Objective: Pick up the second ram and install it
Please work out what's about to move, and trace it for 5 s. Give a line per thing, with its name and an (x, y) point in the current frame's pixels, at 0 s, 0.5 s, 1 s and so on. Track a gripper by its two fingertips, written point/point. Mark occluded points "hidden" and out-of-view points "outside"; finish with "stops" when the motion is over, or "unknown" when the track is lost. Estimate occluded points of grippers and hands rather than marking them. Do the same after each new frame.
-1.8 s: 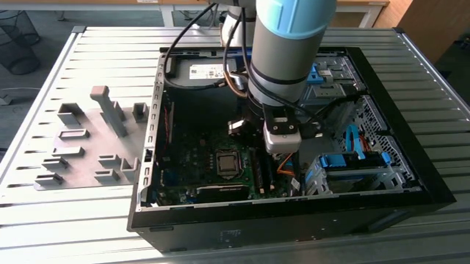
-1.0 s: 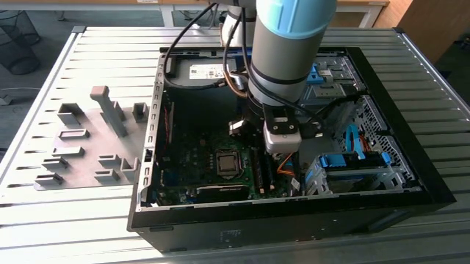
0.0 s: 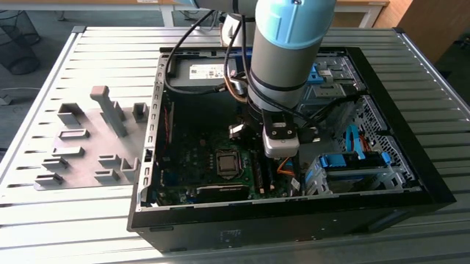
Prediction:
gripper: (257, 159)/(257, 159) (257, 159)/(257, 159) (257, 159)/(257, 159) (258, 156)/(258, 156) (257, 153)/(258, 153) (257, 151)/(257, 151) (256, 152)/(256, 152) (256, 153)/(256, 153) (255, 154)/(256, 154) (256, 152)/(256, 152) (257, 148)/(257, 148)

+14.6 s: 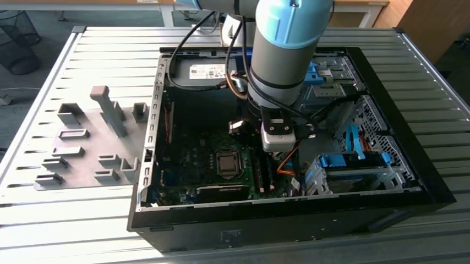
gripper: (255, 155)/(257, 155) (255, 153)/(259, 153) (255, 151)/(259, 151) (257, 155)/(257, 155) (257, 160)/(257, 160) (257, 162)/(257, 162) (257, 165)/(257, 165) (257, 165)/(257, 165) (257, 162)/(258, 162) stops

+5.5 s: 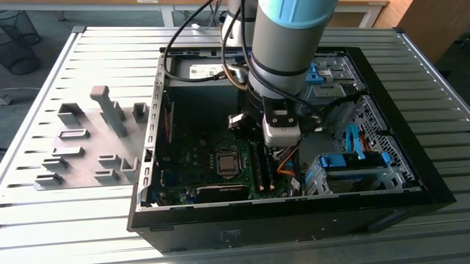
gripper: (257, 152)/(257, 152) (256, 145)/(256, 145) (255, 143)/(255, 143) (255, 143)/(255, 143) (255, 144)/(255, 144) (254, 144)/(255, 144) (254, 145)/(254, 145) (254, 146)/(254, 146) (254, 146)/(254, 146) (254, 143)/(255, 143) (255, 142)/(255, 142)

